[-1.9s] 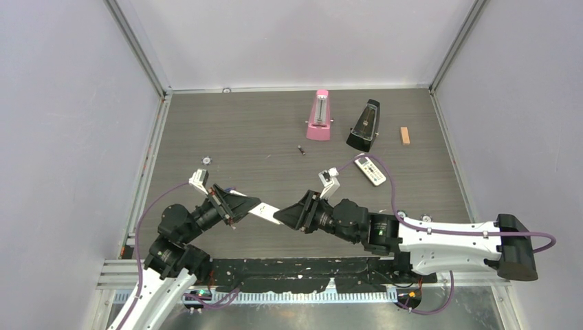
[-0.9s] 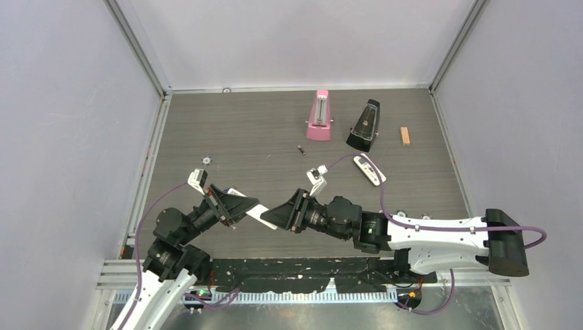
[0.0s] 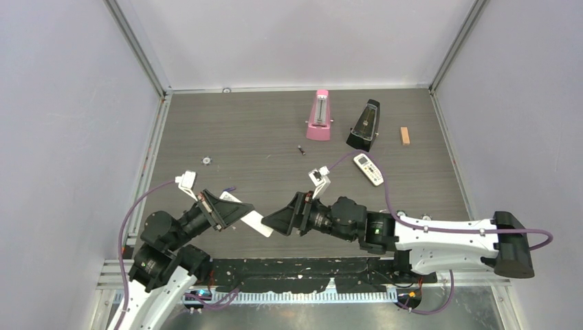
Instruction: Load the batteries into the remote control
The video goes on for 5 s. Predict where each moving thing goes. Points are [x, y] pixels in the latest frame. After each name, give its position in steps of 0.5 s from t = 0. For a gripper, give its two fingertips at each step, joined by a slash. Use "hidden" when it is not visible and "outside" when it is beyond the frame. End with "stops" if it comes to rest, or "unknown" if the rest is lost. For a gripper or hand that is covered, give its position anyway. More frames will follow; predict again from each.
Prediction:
slim white remote control: [246, 214] [249, 221] [251, 228] [254, 228] [291, 209] [327, 190] [344, 182] [341, 183] stops
robot's left gripper: [252, 205]/[252, 204] [257, 213]/[257, 215] [260, 221]/[260, 224] [261, 218]/[260, 231] [233, 203]/[249, 209] [224, 207]/[243, 209] [225, 208]/[244, 210] [225, 208]/[244, 210] [225, 208]/[244, 210] [227, 209]/[246, 211] [230, 210]/[250, 211]
robot's right gripper: [263, 219]/[275, 216] [263, 235]/[273, 215] [257, 244]/[263, 226] [257, 240]/[259, 233] [294, 207]/[299, 204] [348, 188]/[354, 187] [348, 187]/[353, 184] [336, 194]/[349, 187] [331, 185]/[346, 179] [362, 178]/[381, 168] [361, 180]/[378, 170]

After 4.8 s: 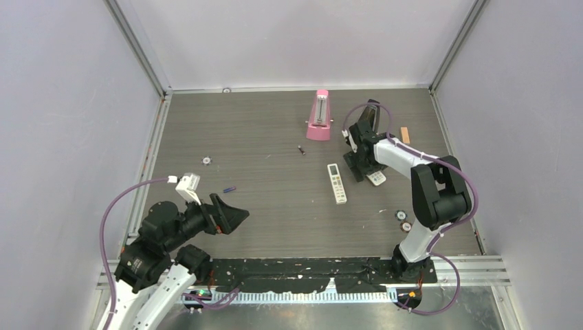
white remote control with beige back: [369, 169] [368, 169] [366, 170] [355, 165] [324, 172] [279, 202] [251, 225] [246, 229] [240, 218] stops
robot's left gripper: [228, 209]/[248, 211] [232, 210]/[251, 211] [231, 210]/[251, 211] [231, 210]/[250, 211] [231, 207]/[249, 210] [241, 204]/[253, 213] [248, 204]/[254, 219] [247, 206]/[252, 214] [240, 202]/[248, 204] [233, 200]/[244, 197] [232, 201]/[242, 198]
robot's right gripper: [362, 179]/[381, 169] [361, 178]/[378, 169] [361, 176]/[374, 169] [352, 177]/[363, 171] [320, 174]/[331, 166] [271, 210]/[275, 201] [245, 236]/[246, 227] [244, 236]/[244, 228] [241, 228]/[248, 215] [230, 235]/[244, 218] [235, 228]/[240, 223]

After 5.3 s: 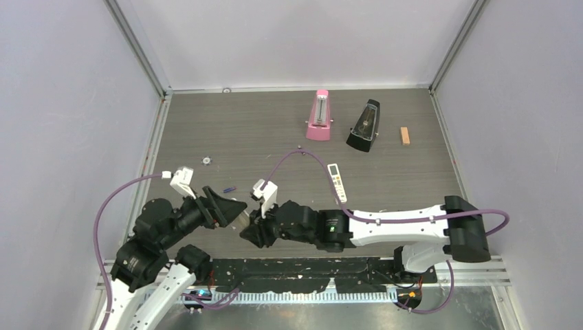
white remote control with beige back: [240, 218] [249, 231] [249, 239] [253, 241] [253, 241] [256, 234] [260, 223] [266, 217] [267, 220] stops
beige battery cover: hidden [258, 238] [260, 245] [262, 246] [262, 247] [266, 239] [271, 227] [277, 220] [277, 223] stops
robot's left gripper: [231, 203]/[246, 203] [243, 216]/[249, 228] [249, 232]/[249, 245] [253, 235]/[253, 243] [253, 239]/[252, 246] [253, 234]/[253, 240] [249, 209]/[252, 211] [261, 209]/[264, 208] [260, 218]/[264, 217] stops
robot's right gripper: [242, 232]/[247, 227] [256, 253]/[257, 246] [259, 261]/[259, 253] [260, 260]/[260, 253] [260, 261]/[260, 253] [258, 257]/[261, 237] [274, 221]/[289, 207] [289, 214]/[298, 213] [277, 219]/[290, 219] [277, 220]/[284, 220] [276, 222]/[283, 223]

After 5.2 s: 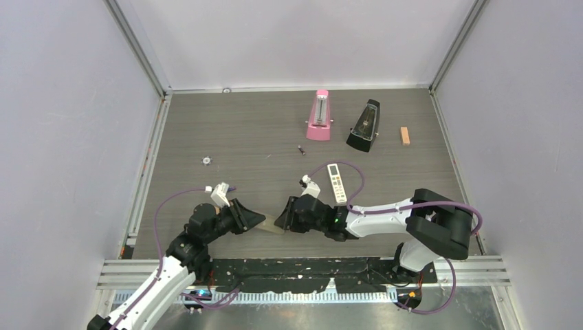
beige battery cover: [275, 226] [274, 225] [272, 224] [270, 223] [269, 223] [269, 221] [270, 222] [270, 222] [269, 223] [267, 222] [265, 220]
robot's left gripper: [260, 217]/[263, 216] [260, 216]/[263, 215] [259, 212]/[262, 211] [258, 210]/[262, 209] [257, 212]/[260, 211] [254, 209]/[258, 208] stops
robot's right gripper: [276, 223]/[283, 224] [273, 221]/[282, 223] [271, 219]/[278, 222] [270, 218]/[275, 221] [261, 211]/[264, 214] [265, 208]/[268, 213] [271, 216]/[279, 220] [269, 216]/[277, 220] [268, 215]/[275, 220] [266, 214]/[274, 218] [265, 212]/[271, 216]

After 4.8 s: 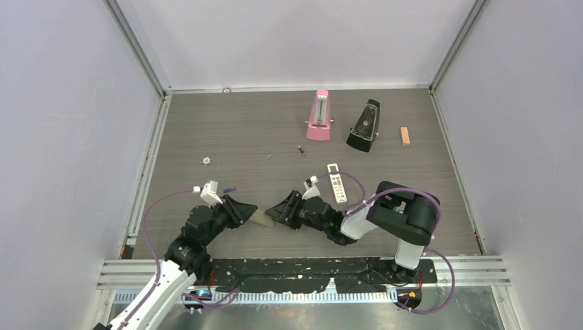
white remote control with beige back: [256, 215] [256, 215] [255, 215] [253, 213] [249, 214] [249, 219] [257, 228] [262, 234] [262, 238] [258, 231] [252, 221]
beige battery cover: [266, 221] [265, 220] [264, 220] [263, 217] [286, 221] [287, 222] hidden hidden hidden hidden hidden
robot's left gripper: [252, 208]/[256, 207] [251, 207]/[255, 206] [251, 207]/[254, 205] [248, 206]/[252, 204] [246, 207]/[251, 205] [248, 208]/[253, 209] [262, 221]/[265, 224] [264, 226]/[265, 230] [263, 223]/[264, 231] [264, 215]/[264, 218] [256, 207]/[259, 209]
robot's right gripper: [265, 212]/[272, 217] [264, 211]/[269, 216] [265, 211]/[270, 216] [266, 210]/[272, 215] [287, 194]/[298, 199] [282, 214]/[296, 207] [265, 241]/[271, 224] [261, 258]/[264, 240] [259, 253]/[260, 248] [252, 246]/[253, 242] [257, 237]/[262, 229]

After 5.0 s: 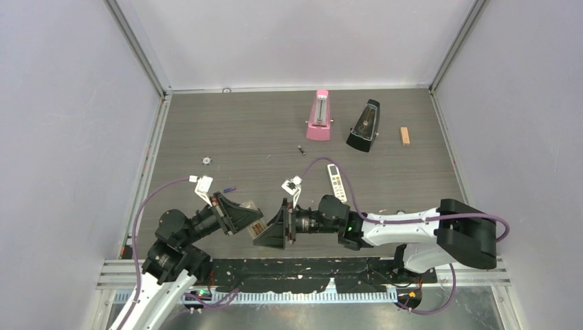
white remote control with beige back: [254, 222] [240, 216] [239, 217] [239, 217] [239, 217] [239, 217] [243, 216] [251, 219] [250, 220] [248, 222] [246, 224]
black battery: [302, 149] [302, 149] hidden hidden hidden [305, 157] hidden [274, 209] [256, 224] [253, 226] [250, 228]
robot's left gripper: [259, 209]/[260, 210] [237, 200]/[242, 200] [240, 200]/[245, 201] [242, 200]/[247, 201] [243, 200]/[247, 201] [243, 200]/[247, 201] [245, 201]/[249, 201] [251, 202]/[254, 202] [251, 203]/[253, 203] [250, 207]/[251, 206] [248, 209]/[250, 207]
robot's right gripper: [254, 240]/[258, 232] [283, 180]/[300, 174] [295, 155]/[309, 149] [297, 149]/[307, 144] [298, 150]/[305, 147] [300, 148]/[301, 148] [300, 158]/[301, 158] [271, 206]/[272, 205] [255, 219]/[256, 218] [251, 217]/[252, 216] [248, 222]/[249, 221]

